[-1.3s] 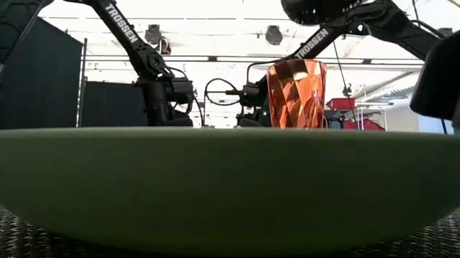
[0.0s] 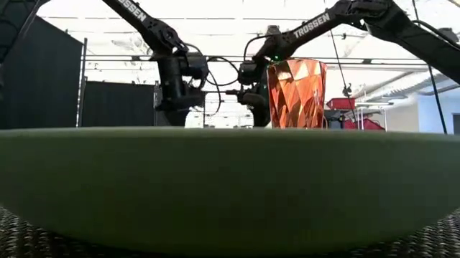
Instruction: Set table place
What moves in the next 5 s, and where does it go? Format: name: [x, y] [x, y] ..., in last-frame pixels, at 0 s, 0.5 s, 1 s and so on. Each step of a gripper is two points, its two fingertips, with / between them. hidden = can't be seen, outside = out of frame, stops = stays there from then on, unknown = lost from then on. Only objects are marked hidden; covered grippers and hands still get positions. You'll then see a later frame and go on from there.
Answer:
black cloth napkin: hidden hidden hidden [227, 119] [230, 119] [234, 118] [235, 118] [234, 116] [229, 117] [232, 122] [237, 130]
left gripper: [175, 139]/[181, 138] [182, 121]/[186, 120] [188, 103]/[191, 102] [194, 89]/[197, 88] [199, 89]/[202, 88] [205, 90]/[207, 88] [206, 88]/[208, 87] [207, 85]/[210, 83] [205, 86]/[207, 84] [201, 97]/[204, 96] [197, 114]/[200, 112]
right gripper: [262, 138]/[258, 137] [263, 120]/[259, 119] [263, 101]/[261, 101] [264, 87]/[261, 86] [262, 87]/[260, 86] [261, 87]/[259, 86] [273, 89]/[270, 87] [275, 84]/[272, 82] [257, 81]/[255, 80] [267, 91]/[265, 90] [275, 107]/[273, 105]

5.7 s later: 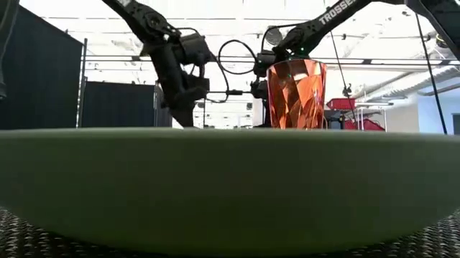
left gripper: [190, 132]/[193, 130] [188, 135]/[190, 133] [185, 139]/[189, 138] [179, 143]/[186, 141] [180, 134]/[188, 132] [189, 118]/[196, 116] [188, 118]/[195, 115] [188, 118]/[195, 115] [186, 119]/[193, 116] [186, 123]/[193, 119] [190, 132]/[197, 128]
right gripper: [270, 128]/[267, 126] [274, 135]/[271, 133] [274, 136]/[271, 134] [278, 138]/[272, 136] [284, 132]/[275, 130] [278, 123]/[270, 120] [268, 137]/[261, 134] [266, 146]/[260, 143] [272, 124]/[265, 122] [286, 97]/[277, 96] [290, 99]/[281, 100]

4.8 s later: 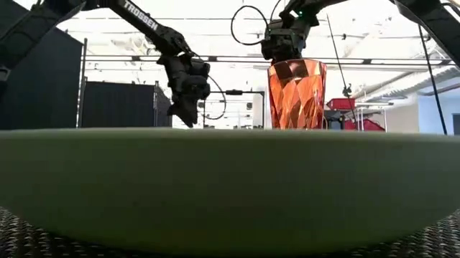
black cloth napkin: hidden hidden hidden hidden hidden hidden hidden [236, 138] [219, 127] [192, 118] [144, 115]
left gripper: [191, 128]/[197, 123] [189, 139]/[198, 136] [187, 149]/[199, 146] [189, 152]/[201, 149] [190, 152]/[201, 149] [192, 152]/[199, 150] [194, 150]/[197, 149] [197, 138]/[200, 137] [184, 115]/[187, 114] [158, 93]/[162, 92] [96, 90]/[101, 90]
right gripper: [290, 91]/[281, 92] [290, 112]/[280, 111] [289, 130]/[279, 128] [285, 135]/[276, 132] [277, 145]/[269, 142] [273, 151]/[267, 149] [265, 148]/[262, 146] [266, 132]/[263, 130] [252, 117]/[252, 117] [229, 102]/[231, 105] [195, 93]/[198, 97]

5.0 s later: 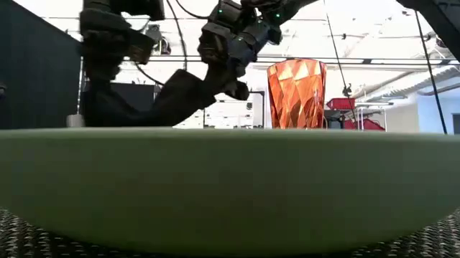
black cloth napkin: [144, 115] [93, 113] [75, 108] [75, 108] [57, 120] [50, 129] [35, 138] stops
left gripper: [96, 90]/[101, 90] [55, 82]/[60, 81] [14, 77]/[22, 76] [0, 72]/[16, 68] [0, 72]/[16, 64] [0, 75]/[0, 68] [0, 87]/[0, 83] [18, 86]/[24, 79] [40, 83]/[54, 71] [62, 97]/[78, 83] [73, 118]/[88, 103]
right gripper: [195, 93]/[198, 97] [168, 100]/[172, 105] [160, 98]/[163, 102] [164, 100]/[168, 105] [161, 97]/[173, 117] [177, 71]/[189, 95] [201, 45]/[209, 69] [215, 48]/[222, 70] [226, 58]/[232, 77] [238, 63]/[244, 80] [246, 65]/[251, 81]

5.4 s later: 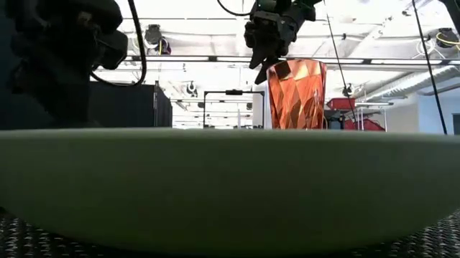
black cloth napkin: [32, 140] [27, 143] [25, 145] [24, 144] [20, 143] [15, 143] [10, 143] stops
left gripper: [70, 132]/[88, 122] [52, 144]/[66, 136] [45, 147]/[53, 142] [44, 138]/[50, 135] [32, 129]/[37, 127] [20, 131]/[23, 129] [7, 132]/[9, 130] outside outside outside outside
right gripper: [250, 68]/[255, 84] [251, 69]/[256, 84] [251, 69]/[256, 84] [252, 69]/[257, 84] [252, 69]/[257, 84] [254, 70]/[258, 85] [255, 71]/[259, 86] [257, 72]/[260, 86] [261, 73]/[263, 87] stops

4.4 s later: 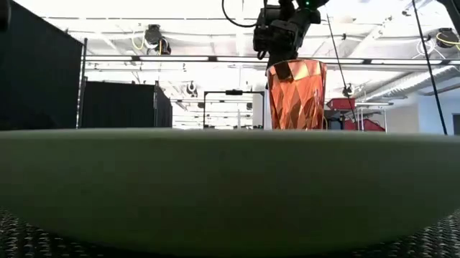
right gripper: [267, 75]/[267, 89] [264, 75]/[265, 89] [262, 75]/[263, 88] [262, 75]/[262, 88] [262, 75]/[262, 88] [262, 75]/[262, 88] [262, 75]/[262, 88] [262, 75]/[262, 88] [261, 75]/[262, 88] [260, 74]/[261, 88] [257, 74]/[259, 87]

